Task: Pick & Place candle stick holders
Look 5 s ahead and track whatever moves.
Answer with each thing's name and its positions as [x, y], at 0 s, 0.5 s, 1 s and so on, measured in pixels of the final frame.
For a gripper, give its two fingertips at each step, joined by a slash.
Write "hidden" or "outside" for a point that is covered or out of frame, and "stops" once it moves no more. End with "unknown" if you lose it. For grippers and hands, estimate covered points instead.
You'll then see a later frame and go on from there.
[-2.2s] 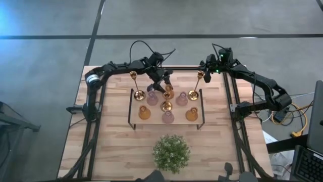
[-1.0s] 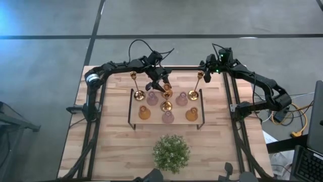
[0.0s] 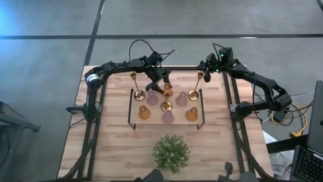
robot's left gripper: [172, 86]/[165, 93] [171, 86]/[164, 93] [171, 85]/[165, 92] [171, 84]/[164, 92] [170, 83]/[164, 90] [168, 81]/[162, 88] [165, 72]/[160, 80] [159, 60]/[156, 69] [143, 41]/[144, 53] [121, 29]/[126, 39] [111, 47]/[113, 50]
robot's right gripper: [196, 67]/[196, 67] [196, 67]/[196, 67] [196, 67]/[196, 67] [195, 67]/[195, 67] [195, 67]/[195, 67] [195, 67]/[195, 67] [195, 67]/[195, 67] [195, 66]/[195, 66] [195, 66]/[195, 66] [198, 64]/[198, 64] [211, 73]/[211, 73]

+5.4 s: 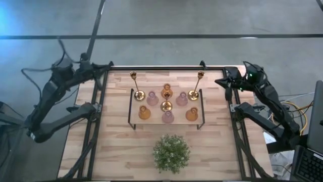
robot's left gripper: [109, 63]/[109, 63] [107, 76]/[107, 76] [111, 83]/[111, 83] [116, 85]/[116, 85] [117, 84]/[117, 84] [117, 84]/[117, 85] [118, 88]/[119, 89] [122, 100]/[122, 100] [127, 107]/[127, 107] [127, 110]/[127, 110] [127, 110]/[127, 110]
robot's right gripper: [214, 81]/[214, 81] [215, 85]/[215, 85] [210, 91]/[210, 91] [205, 96]/[205, 96] [204, 101]/[204, 101] stops

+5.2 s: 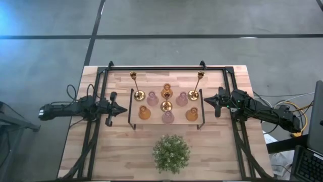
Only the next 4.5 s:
robot's right gripper: [204, 100]/[204, 100] [204, 100]/[204, 100] [205, 102]/[205, 102] [205, 107]/[205, 107] stops

